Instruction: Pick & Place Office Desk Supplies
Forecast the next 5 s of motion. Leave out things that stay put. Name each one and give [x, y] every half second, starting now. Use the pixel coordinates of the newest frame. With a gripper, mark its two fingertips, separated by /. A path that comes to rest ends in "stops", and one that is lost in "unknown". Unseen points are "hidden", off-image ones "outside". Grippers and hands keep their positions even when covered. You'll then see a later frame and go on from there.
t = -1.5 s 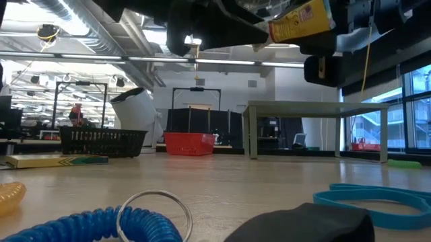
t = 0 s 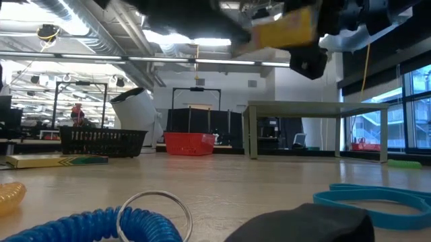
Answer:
green coil keychain: [404, 164] [404, 164] [404, 164] [404, 164] [404, 164] [404, 164] [403, 164] [402, 164] [394, 164] [337, 121] [259, 34]
robot's left gripper: [251, 36]/[249, 36] [92, 27]/[88, 18] outside outside outside outside [85, 28]/[87, 20] [101, 18]/[102, 7] [107, 17]/[109, 8] [113, 31]/[113, 26] [184, 1]/outside
robot's right gripper: [274, 2]/[269, 46] [271, 24]/[267, 58] [269, 26]/[266, 59] [267, 28]/[265, 60] [270, 34]/[267, 65] [372, 141]/[387, 146] [400, 165]/[419, 162] [392, 171]/[402, 170] [396, 171]/[397, 171] [349, 126]/[350, 126] [265, 8]/[265, 10]

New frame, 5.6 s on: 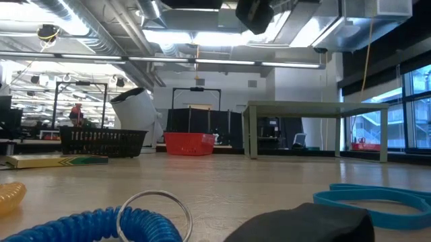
green coil keychain: hidden hidden [214, 42] [199, 95] hidden hidden hidden hidden hidden hidden hidden
robot's left gripper: [221, 4]/outside outside [201, 54]/[201, 53] [189, 103]/[189, 103] [189, 126]/[191, 126] [192, 109]/[199, 109] [201, 89]/[207, 89] [205, 88]/[210, 87] [206, 88]/[211, 88] [206, 89]/[210, 89] [211, 86]/[216, 77]
robot's right gripper: outside outside [272, 5]/[270, 31] [361, 88]/[362, 102] outside outside outside outside outside outside [354, 39]/[352, 40]

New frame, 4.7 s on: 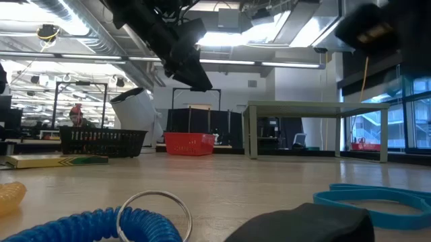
blue rubber wristband: hidden [335, 48] [295, 66] [262, 72] [242, 66] [233, 61] [207, 68] [143, 91] hidden hidden hidden
robot's left gripper: [206, 90]/[210, 88] [212, 77]/[216, 63] [218, 66]/[220, 52] [220, 70]/[223, 60] [230, 57]/[231, 51] [228, 61]/[233, 52] [227, 62]/[227, 62] [140, 92]/[140, 92] [103, 128]/[104, 128] [115, 116]/[118, 115] [122, 101]/[125, 98]
robot's right gripper: [423, 79]/[423, 79] [312, 36]/[311, 37] [274, 61]/[273, 61] [260, 65]/[260, 65] [243, 57]/[243, 57] [231, 46]/[230, 46] [234, 48]/[233, 49] [276, 47]/[272, 53] [347, 83]/[344, 88] outside outside

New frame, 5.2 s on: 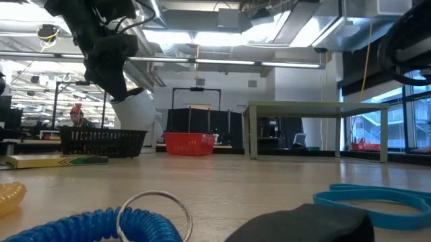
blue rubber wristband: hidden hidden hidden hidden [263, 12] [251, 10] [231, 7] [210, 4] [170, 51] [137, 86] [112, 111]
robot's left gripper: [122, 101]/[125, 98] [122, 100]/[125, 97] [124, 100]/[127, 97] [140, 90]/[141, 85] [169, 45]/[163, 34] outside outside outside [192, 43]/[192, 43] [118, 116]/[118, 116] [111, 122]/[111, 122]
robot's right gripper: outside outside outside outside [314, 43]/[314, 43] outside outside outside outside/[225, 4] [263, 40]/[258, 65] [353, 69]/[329, 102]

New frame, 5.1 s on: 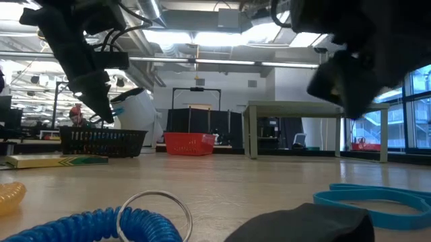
blue rubber wristband: [384, 192] [384, 192] [384, 192] [384, 192] [328, 141] [272, 90] [238, 60] hidden hidden hidden [160, 32]
robot's left gripper: [111, 122]/[111, 122] [108, 123]/[108, 125] [127, 99]/[129, 100] [129, 96]/[131, 96] [129, 96]/[131, 96] [135, 93]/[136, 93] [166, 45]/[160, 42] outside [180, 3]/outside outside [164, 40]/[164, 40]
robot's right gripper: [385, 88]/[351, 120] outside/[411, 164] outside/[394, 162] outside/[428, 209] outside [357, 135]/[355, 134] [227, 31]/[227, 30] outside outside outside outside/[193, 8]

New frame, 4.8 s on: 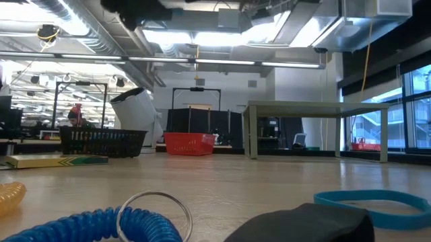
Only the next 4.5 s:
blue rubber wristband: [171, 14] [144, 58] [118, 102] [107, 127] [107, 134] stops
blue rubber wristband: [373, 208] [373, 208] [373, 208] [373, 208] [373, 208] [373, 208] [373, 208] [362, 196] [350, 185] [343, 177]
robot's left gripper: [171, 17]/[171, 17] [145, 79]/[145, 79] [114, 123]/[114, 123] [107, 126]/[107, 127] [122, 105]/[124, 105] [144, 71]/[145, 64] [152, 35]/[151, 20] [154, 23]/[151, 5] [154, 23]/[151, 5] [149, 16]/outside
robot's right gripper: outside/[186, 0] [214, 9]/[217, 31] outside/[253, 34] [302, 37]/[294, 75] [329, 55]/[307, 85] [370, 105]/[320, 118] [357, 178]/[314, 163] [355, 216]/[321, 197] [343, 213]/[341, 213] [281, 94]/[280, 95]

